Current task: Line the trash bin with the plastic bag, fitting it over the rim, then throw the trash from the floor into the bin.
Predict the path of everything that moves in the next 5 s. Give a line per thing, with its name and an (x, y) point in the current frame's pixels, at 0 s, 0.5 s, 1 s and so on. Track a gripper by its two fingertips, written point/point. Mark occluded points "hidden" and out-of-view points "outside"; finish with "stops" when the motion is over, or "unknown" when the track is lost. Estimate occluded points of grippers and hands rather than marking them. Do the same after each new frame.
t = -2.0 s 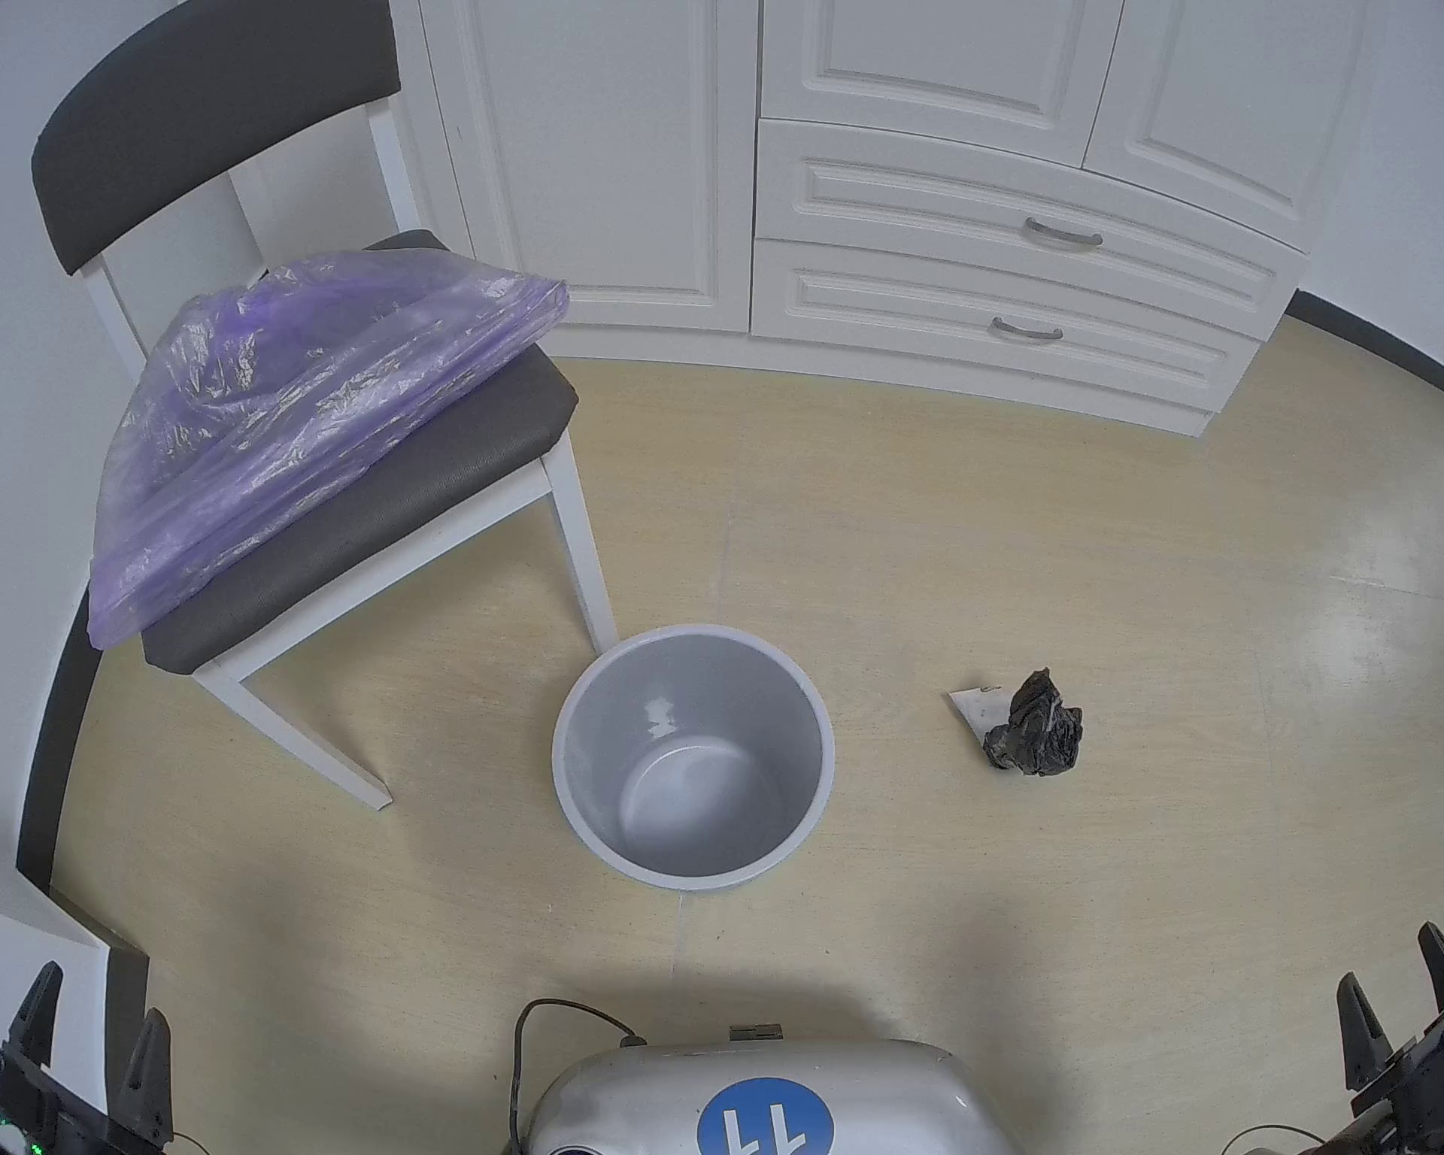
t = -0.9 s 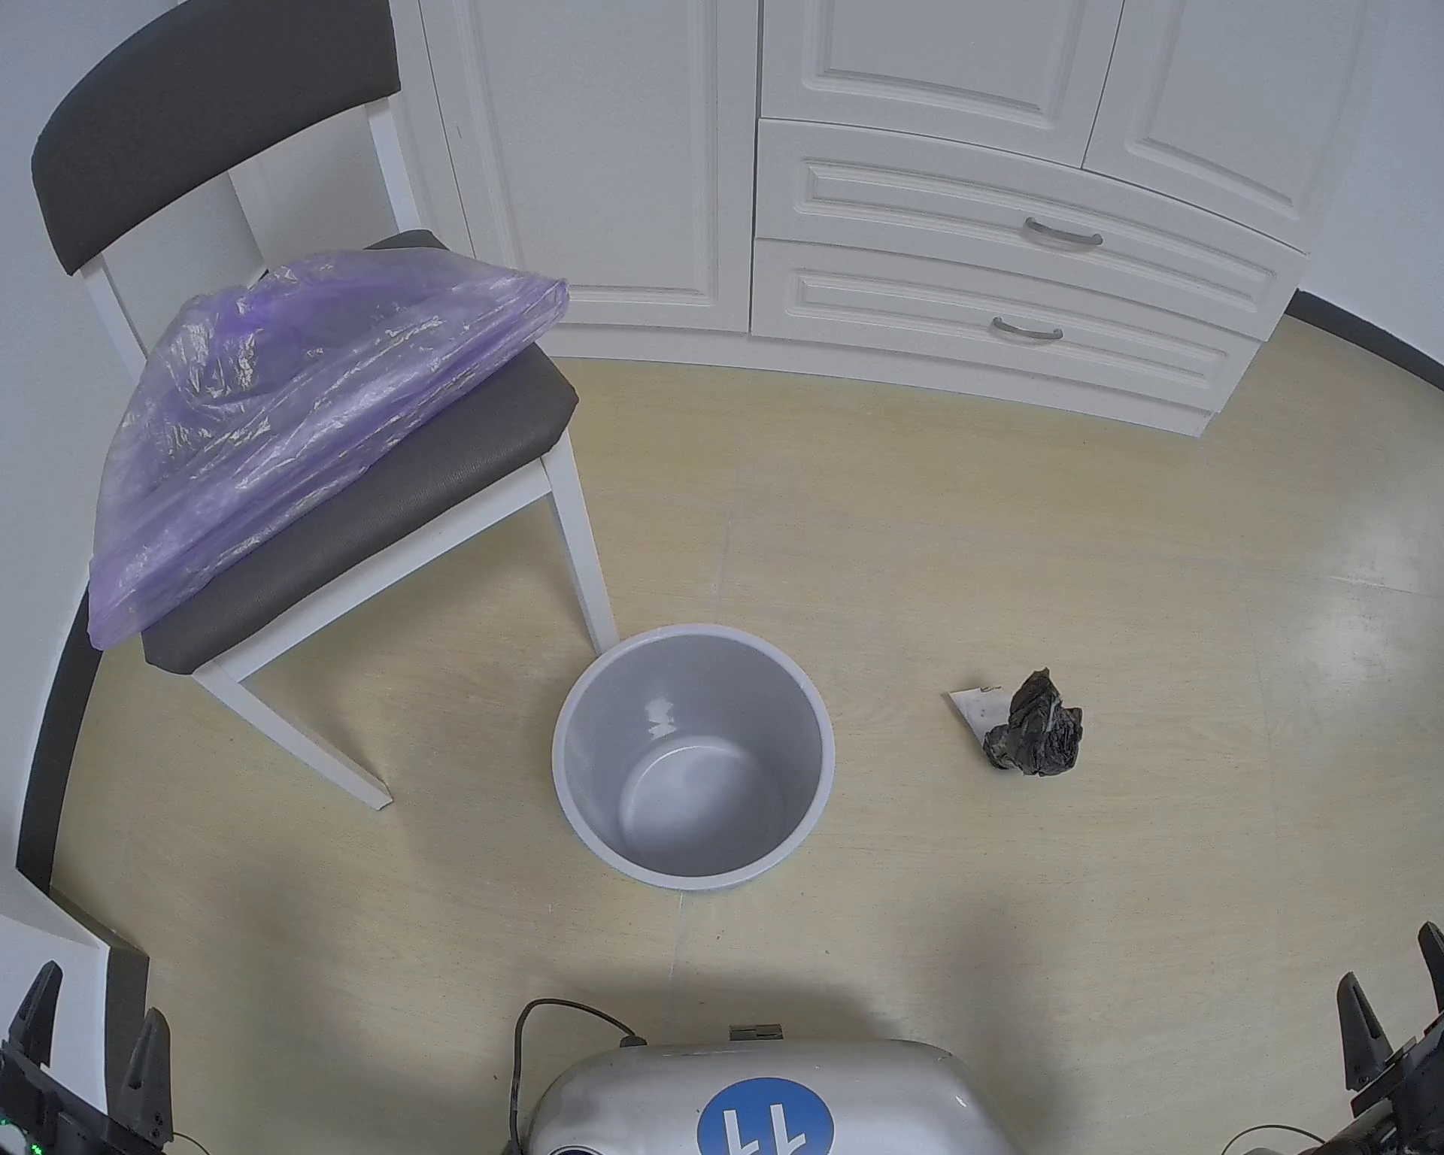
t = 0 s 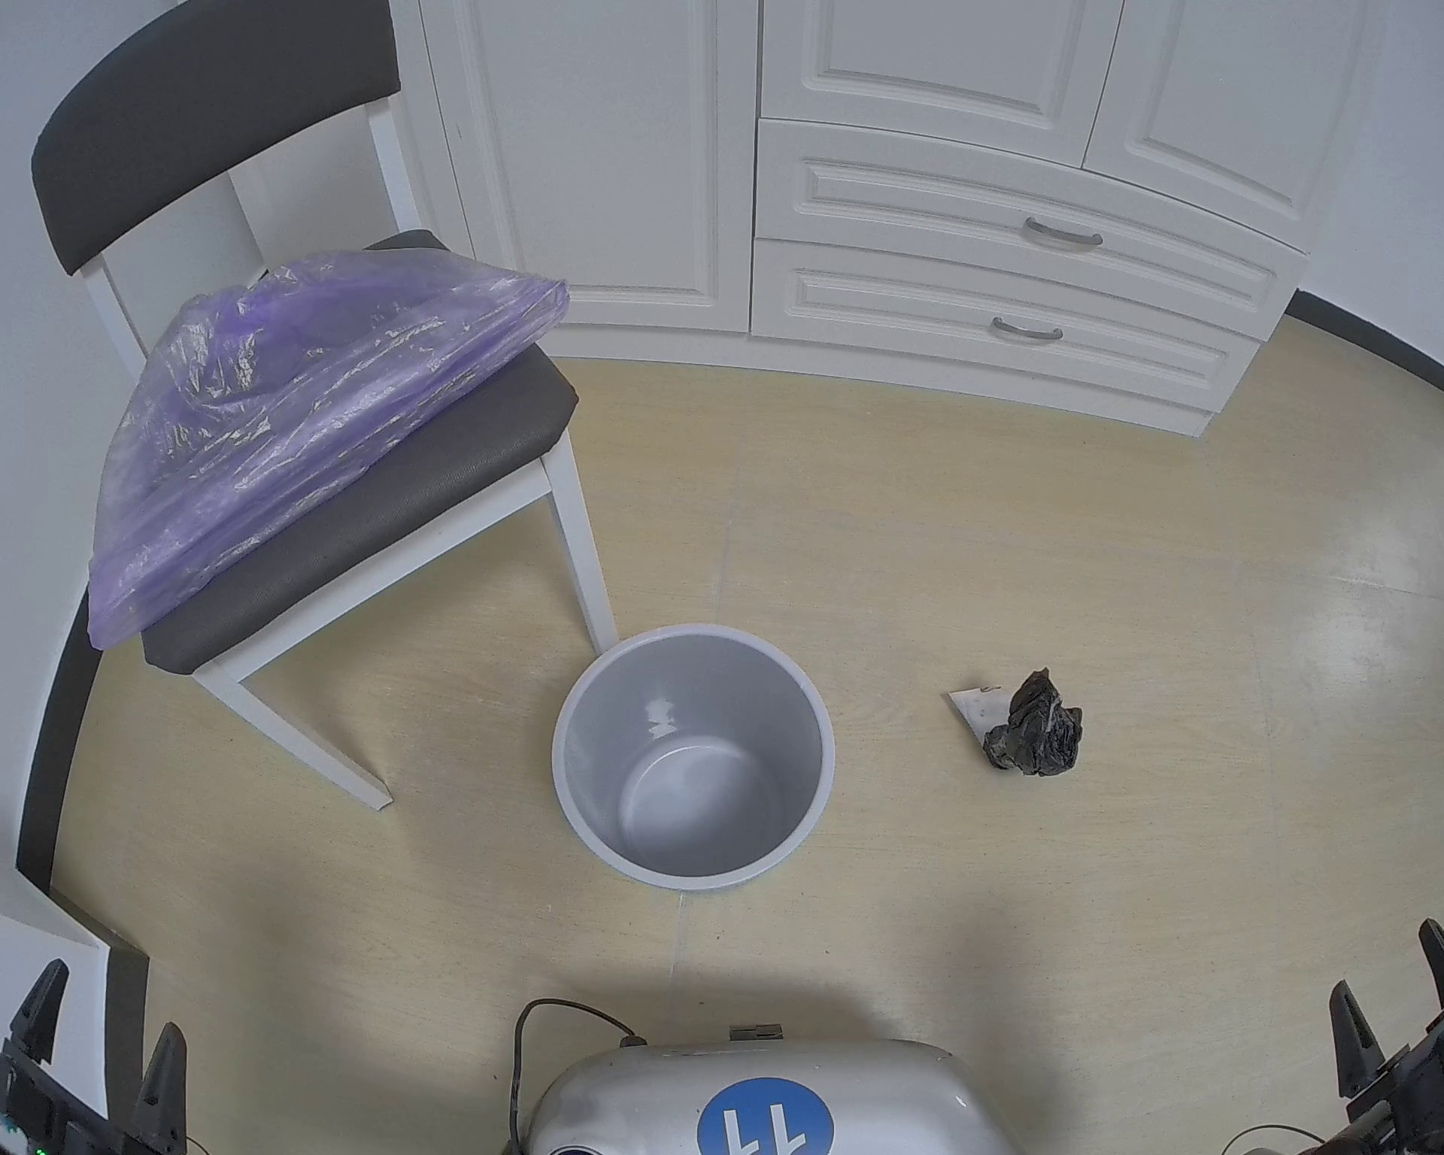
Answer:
robot's left gripper: (64, 966)/(171, 1024) (63, 965)/(169, 1022) (59, 968)/(155, 1011) (12, 911)/(114, 984) outside/(81, 965) outside/(85, 904) outside/(75, 737) (27, 665)/(139, 698) (5, 678)/(107, 710) (4, 636)/(95, 654) (23, 639)/(111, 652)
robot's right gripper: (1341, 987)/(1423, 928) (1341, 986)/(1422, 928) outside (1439, 906)/outside outside outside outside (1440, 487)/outside (1326, 435)/(1397, 499) (1268, 455)/(1346, 516) (1252, 445)/(1332, 511)

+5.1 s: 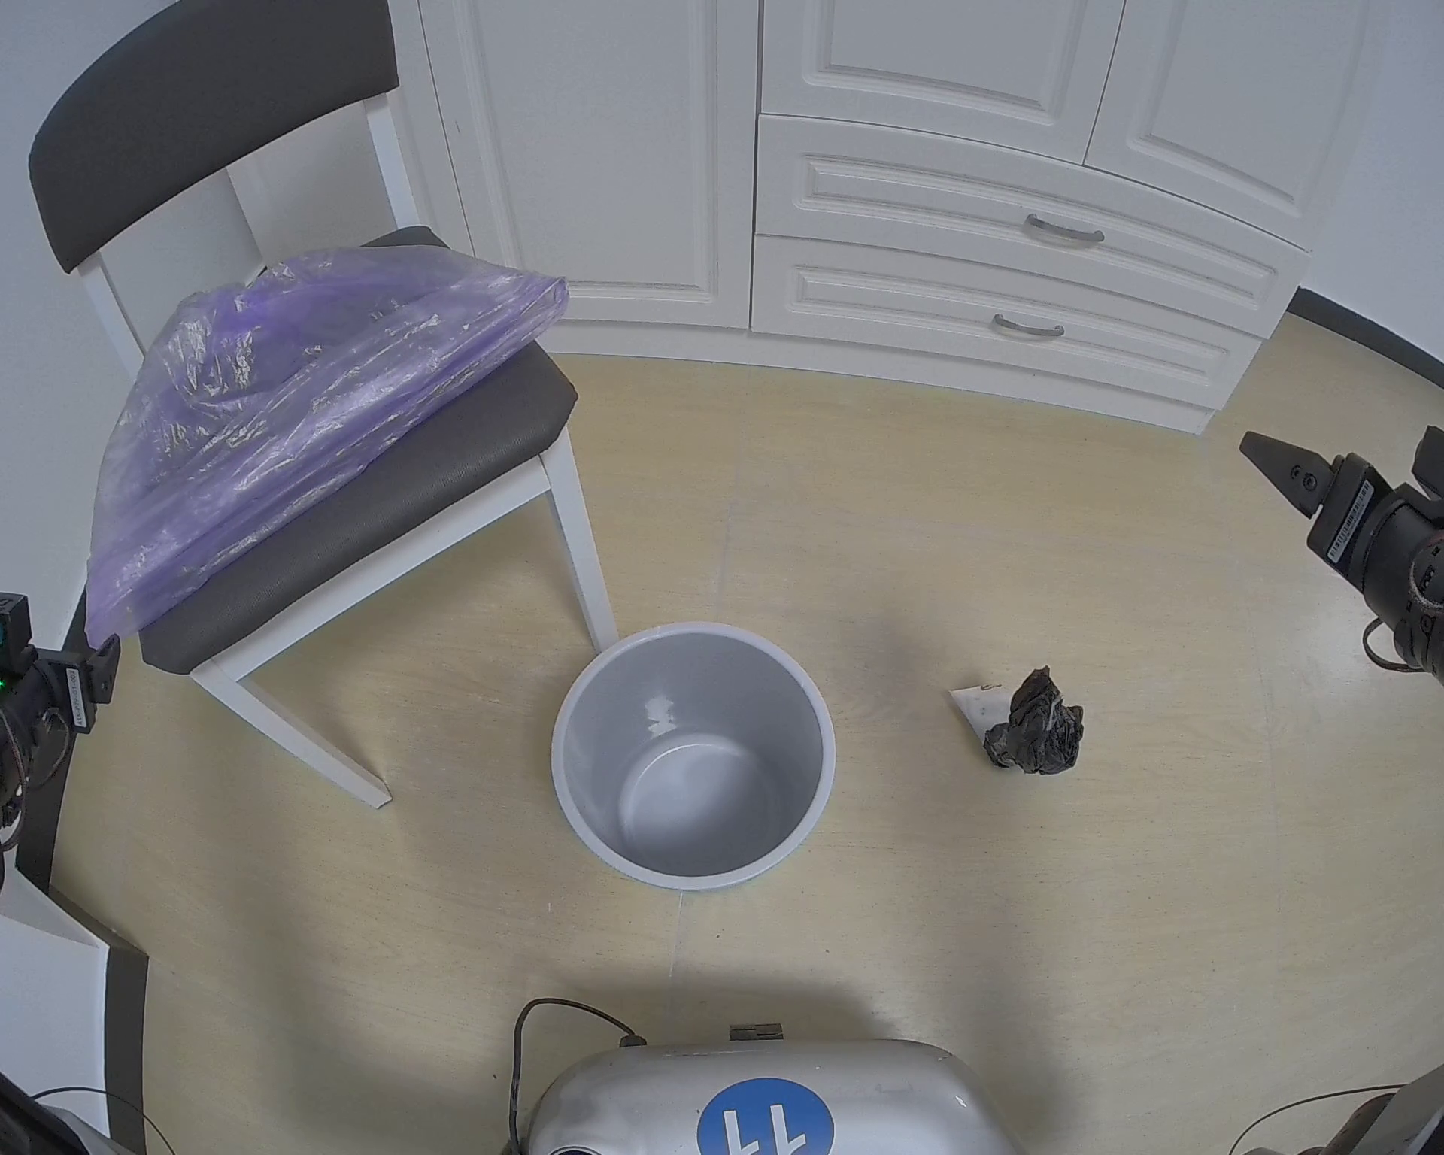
robot's left gripper: (22, 634)/(110, 643) (22, 615)/(106, 609) (7, 584)/(90, 570) outside/(83, 554) (22, 606)/(103, 591) (22, 604)/(101, 587) (19, 556)/(98, 537) (29, 550)/(107, 531) (12, 521)/(91, 500) (6, 512)/(85, 490) (39, 502)/(50, 499)

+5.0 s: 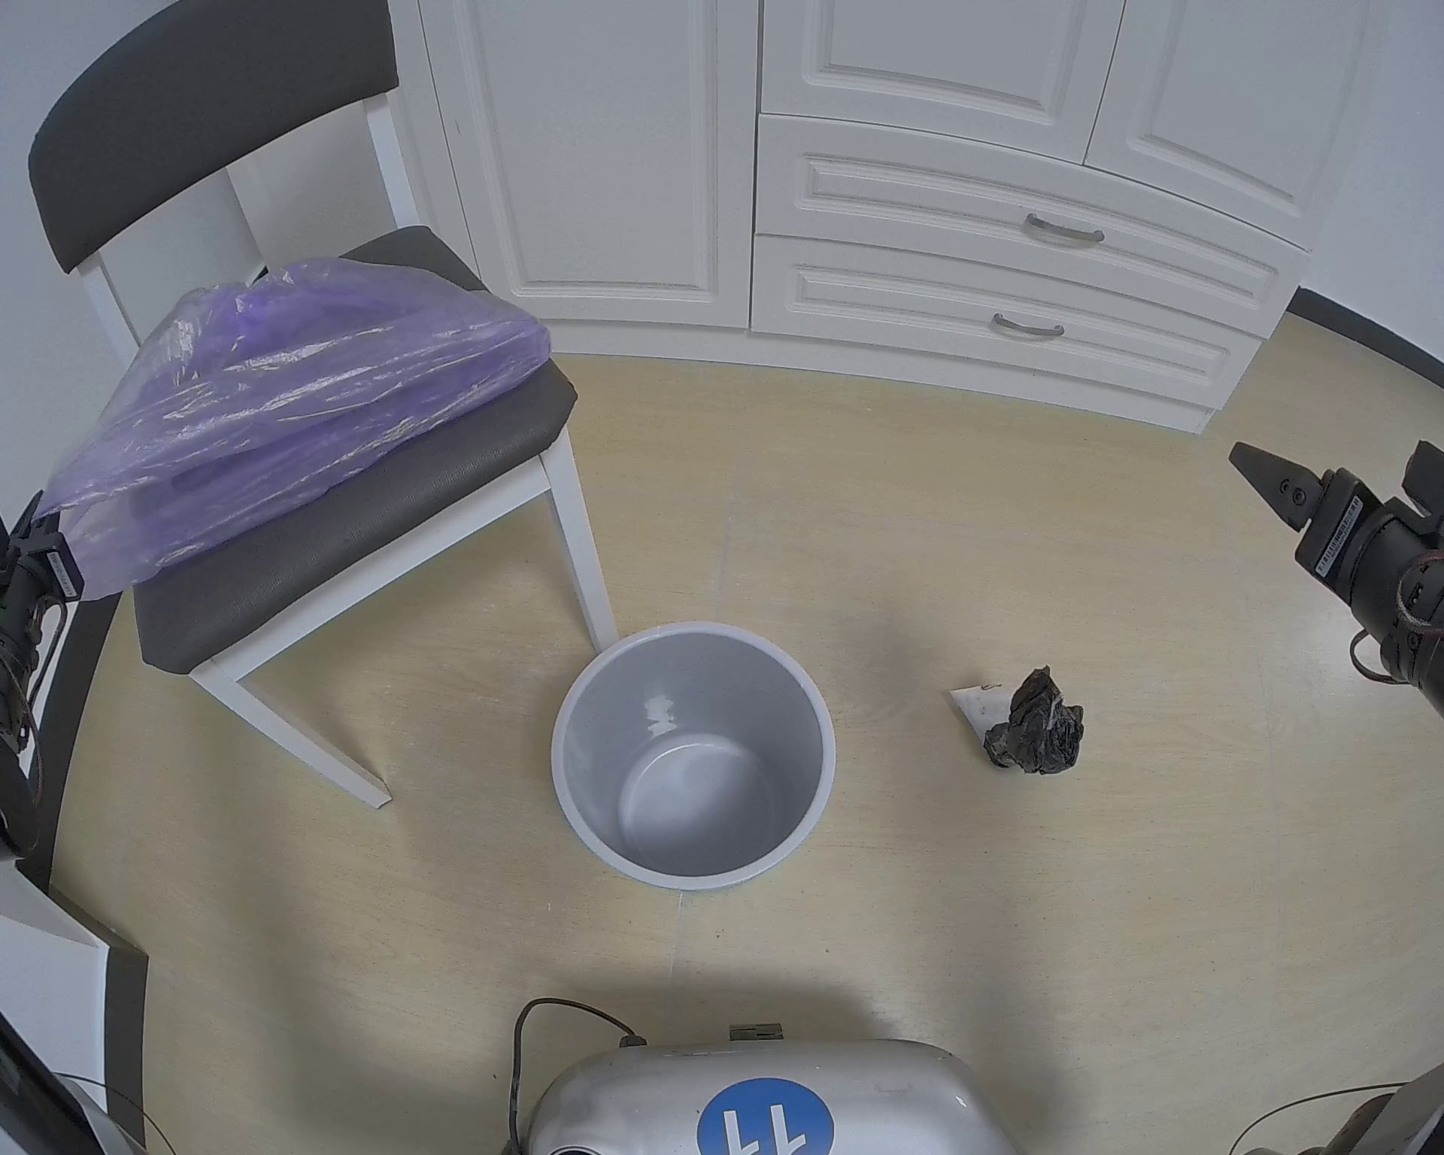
purple plastic bag: (280, 413) (278, 415) (295, 409) (340, 379) (382, 359) (399, 362) (430, 384) (463, 420) (496, 467) (511, 507) (514, 546)
robot's left gripper: (39, 502)/(50, 499) (44, 497)/(48, 496) (65, 494)/(70, 493) (142, 452)/(148, 452) (221, 371)/(228, 371) (250, 350)/(257, 350) (258, 336)/(266, 337) (285, 334)/(294, 335) (292, 362)/(300, 364) (326, 391)/(335, 394) (337, 412)/(347, 416)
robot's right gripper: (1239, 456)/(1319, 520) (1231, 454)/(1311, 517) (1108, 373)/(1208, 440) (1029, 481)/(1149, 513) (955, 562)/(1090, 570) (876, 604)/(1019, 603) (851, 623)/(998, 616) (818, 681)/(967, 664) (813, 688)/(962, 670) (792, 721)/(940, 698) (806, 704)/(953, 685)

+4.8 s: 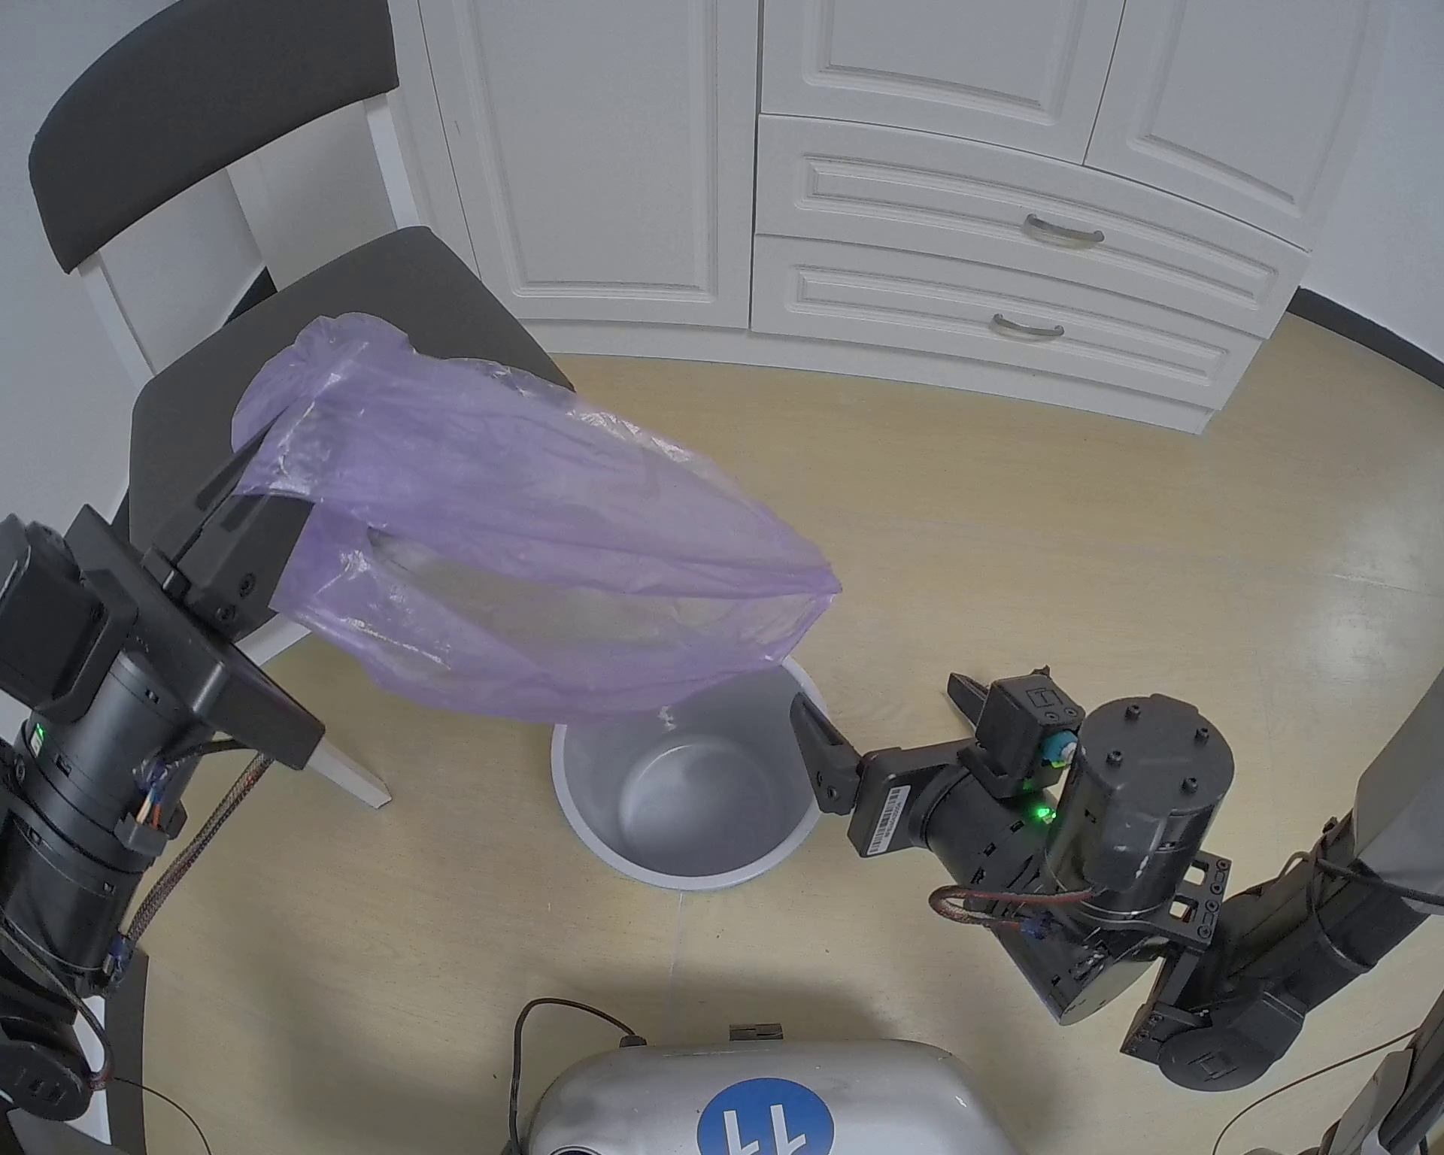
purple plastic bag: (519, 530) (507, 570) (495, 611) (476, 644) (455, 650) (463, 641) (475, 578) (468, 531) (452, 512) (436, 494) (410, 488)
robot's left gripper: (328, 407)/(337, 411) (339, 396)/(349, 401) (308, 334)/(317, 336) (303, 316)/(313, 317) (302, 306)/(312, 306) (293, 292)/(302, 292) (266, 253)/(275, 252) (252, 229)/(261, 227) (236, 207)/(245, 204) (175, 163)/(182, 159) (137, 131)/(143, 125)
robot's right gripper: (805, 703)/(952, 684) (794, 731)/(940, 708) (786, 767)/(930, 737) (732, 873)/(875, 826) (707, 963)/(844, 900) (679, 926)/(819, 878) (769, 745)/(910, 729) (815, 596)/(938, 628) (781, 612)/(880, 656) (792, 627)/(883, 672) (759, 707)/(860, 724)

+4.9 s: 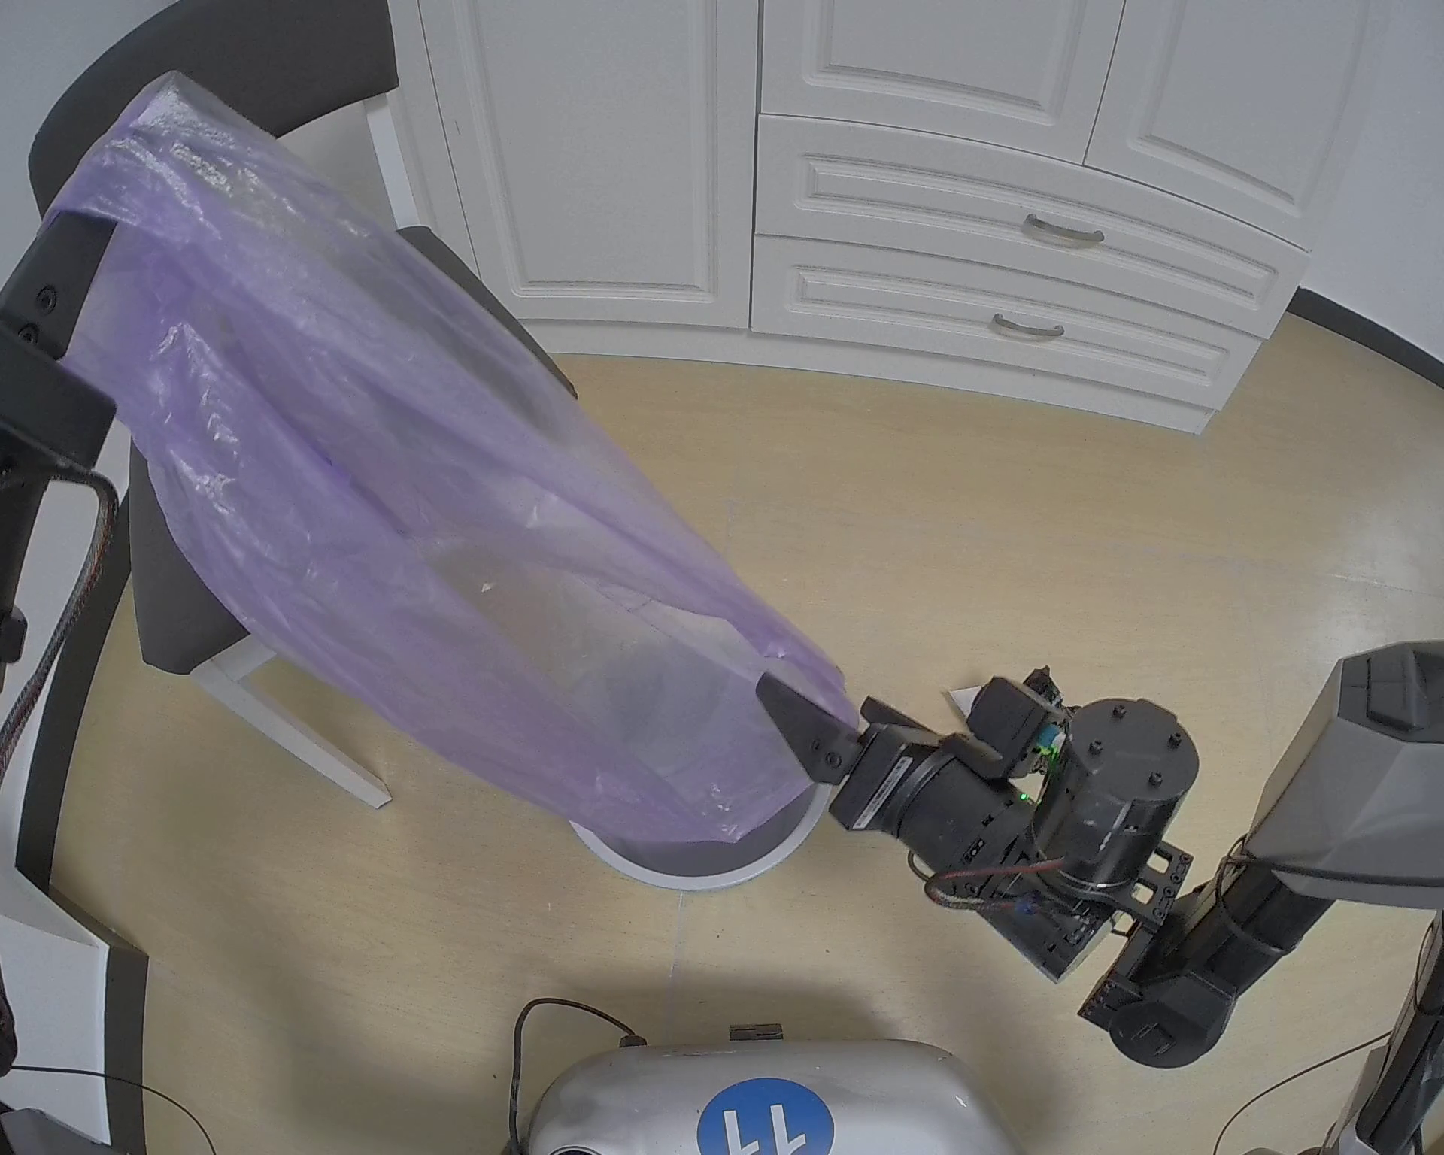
purple plastic bag: (417, 487) (379, 492) (359, 503) (325, 528) (343, 541) (375, 545) (392, 531) (418, 506) stops
robot's left gripper: (142, 136)/(149, 131) (128, 119)/(135, 112) (140, 125)/(146, 118) (149, 126)/(156, 120) (175, 135)/(183, 129) (198, 143)/(206, 137) stops
robot's right gripper: (768, 687)/(867, 708) (739, 734)/(843, 746) (683, 757)/(796, 768) (624, 788)/(739, 805) (596, 821)/(716, 832) (585, 848)/(704, 855) (649, 788)/(763, 801) (720, 717)/(825, 739) (719, 737)/(824, 754) (704, 758)/(808, 774) (753, 746)/(758, 747)

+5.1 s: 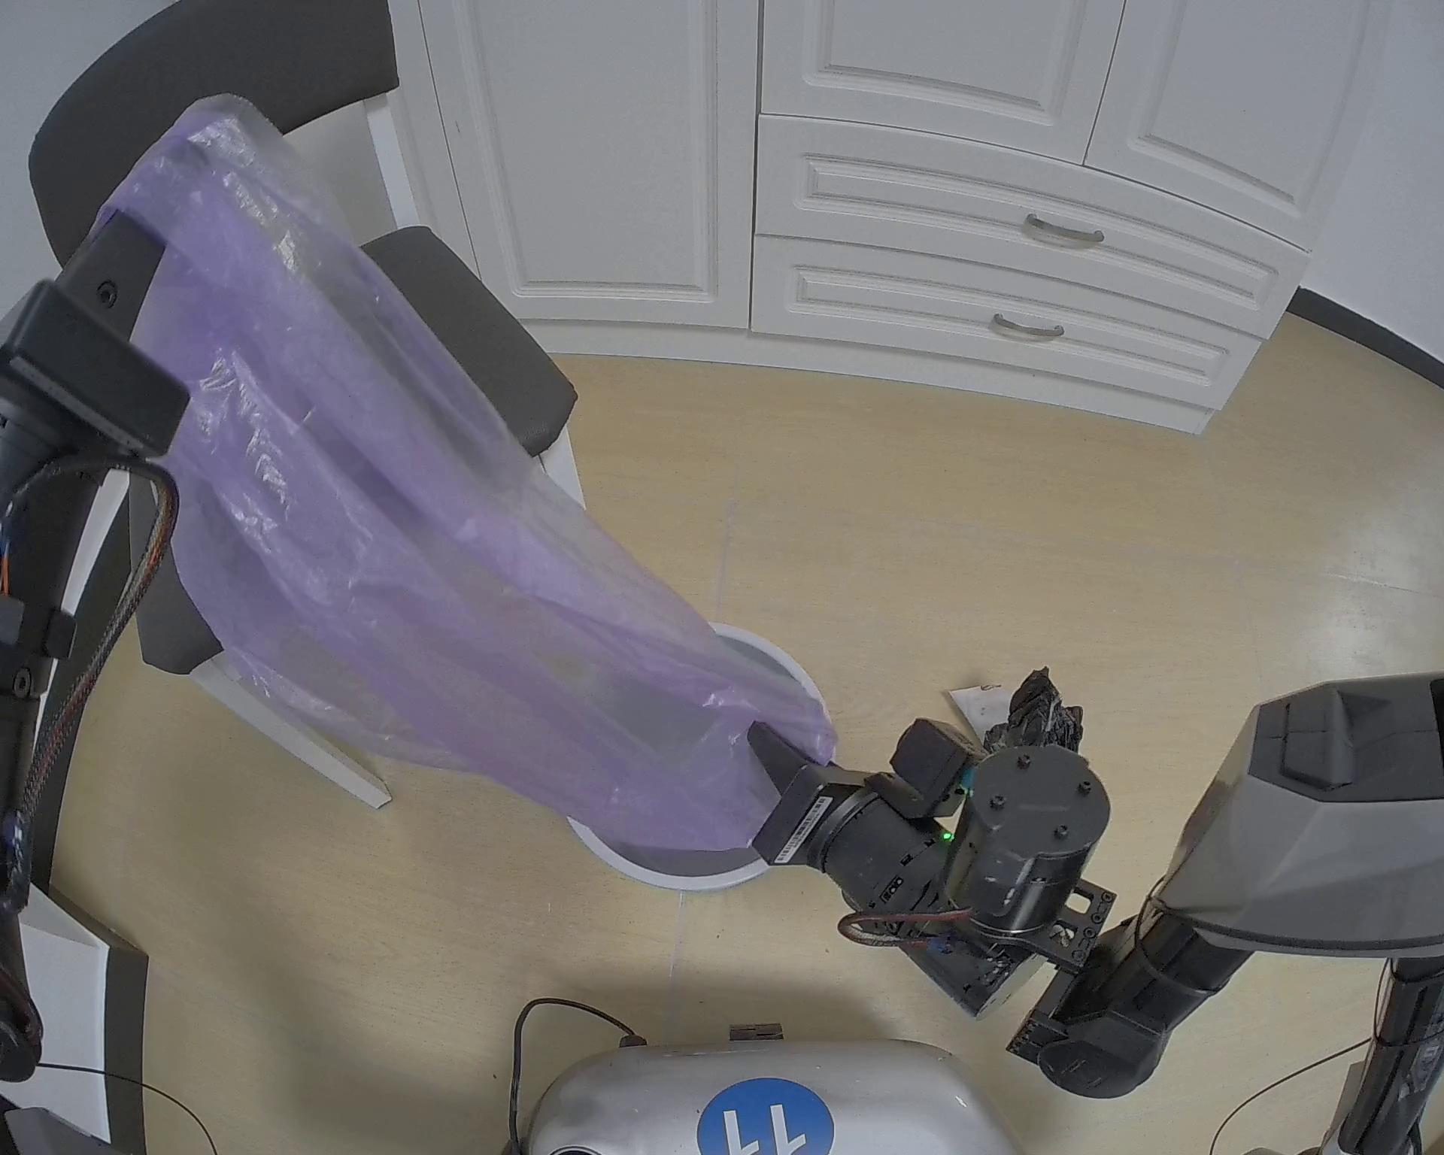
purple plastic bag: (424, 517) (521, 598) (724, 693) (758, 731) (762, 718) (765, 705) (767, 697) (766, 702) (762, 704) (761, 711) (759, 732)
robot's left gripper: (196, 151)/(204, 146) (298, 281)/(308, 279) (490, 563)/(499, 566) (485, 613)/(493, 616) (488, 537)/(497, 541) (433, 550)/(442, 552) (390, 589)/(398, 592) (384, 590)/(392, 593) (365, 586)/(373, 588) (377, 582)/(385, 585) (416, 582)/(425, 585)
robot's right gripper: (757, 732)/(763, 733) (864, 605)/(870, 605) (981, 541)/(988, 541) (1043, 596)/(1051, 592) (1080, 655)/(1087, 650) (1130, 658)/(1136, 654) (1156, 671)/(1162, 667) (1171, 681)/(1177, 677) (1178, 688)/(1184, 684) (1172, 684)/(1178, 680) (1123, 683)/(1129, 679)

